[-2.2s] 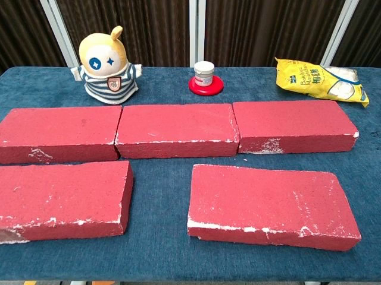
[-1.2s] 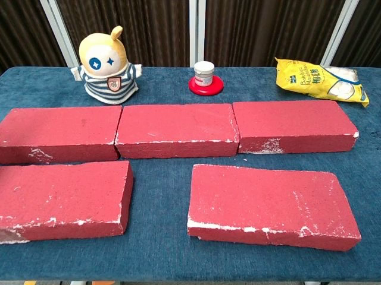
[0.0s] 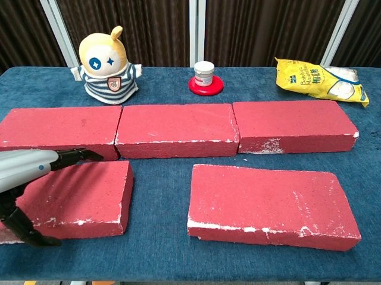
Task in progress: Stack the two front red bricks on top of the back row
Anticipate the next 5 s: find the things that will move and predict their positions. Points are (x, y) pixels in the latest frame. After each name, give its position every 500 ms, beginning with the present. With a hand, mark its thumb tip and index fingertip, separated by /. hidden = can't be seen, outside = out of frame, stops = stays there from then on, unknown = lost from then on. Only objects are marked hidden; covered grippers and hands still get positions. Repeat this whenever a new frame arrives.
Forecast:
red brick with gray patch: (56, 201) (56, 201) (56, 198) (55, 201) (54, 194) (55, 116) (73, 105) (82, 109) (90, 113) (94, 115) (96, 116)
left robot hand: (60, 243)/(102, 158) (61, 236)/(99, 158) (61, 231)/(98, 156) (60, 235)/(97, 158) (57, 229)/(95, 148) (57, 143)/(90, 76) (86, 127)/(121, 74) (98, 130)/(127, 78) (106, 133)/(131, 82) (110, 135)/(135, 86) (112, 136)/(137, 86)

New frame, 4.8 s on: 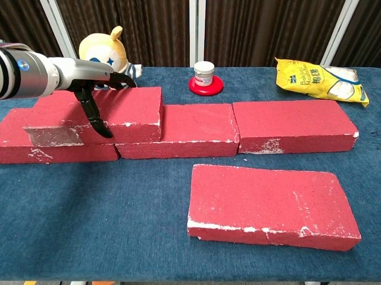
left robot hand: (111, 137)/(136, 87) (113, 136)/(138, 86) (113, 137)/(138, 87) (113, 138)/(139, 87) (115, 136)/(143, 84) (115, 126)/(145, 71) (30, 89)/(60, 15) outside outside outside outside
right robot hand: outside outside outside outside outside outside outside (373, 235)/(309, 142) (307, 240)/(258, 158) (291, 240)/(249, 160) (283, 242)/(246, 163)

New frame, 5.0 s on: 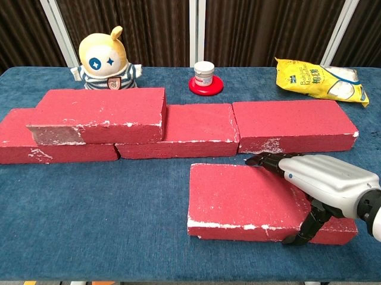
red brick with white chipped edge: (269, 204) (269, 197) (297, 142) (312, 67) (269, 83) (246, 96) (242, 102) (239, 107) (236, 110) (231, 112) (229, 113)
right robot hand: (283, 242)/(246, 163) (282, 234)/(248, 156) (313, 178)/(278, 99) (332, 100)/(292, 27) (290, 105)/(246, 48) (265, 117)/(227, 63) (259, 123)/(223, 70) (254, 128)/(220, 76) (251, 130)/(218, 79) (246, 131)/(214, 81) (243, 135)/(212, 84)

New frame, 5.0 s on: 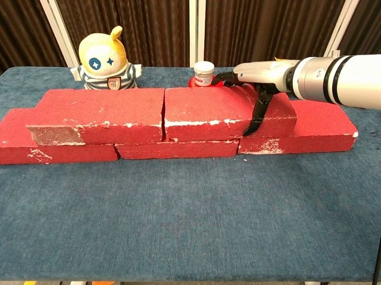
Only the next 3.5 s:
right robot hand: (243, 135)/(212, 84) (241, 134)/(210, 83) (242, 134)/(210, 83) (242, 134)/(209, 82) (258, 113)/(227, 55) (297, 99)/(270, 43) (285, 107)/(260, 57) (291, 102)/(267, 49)

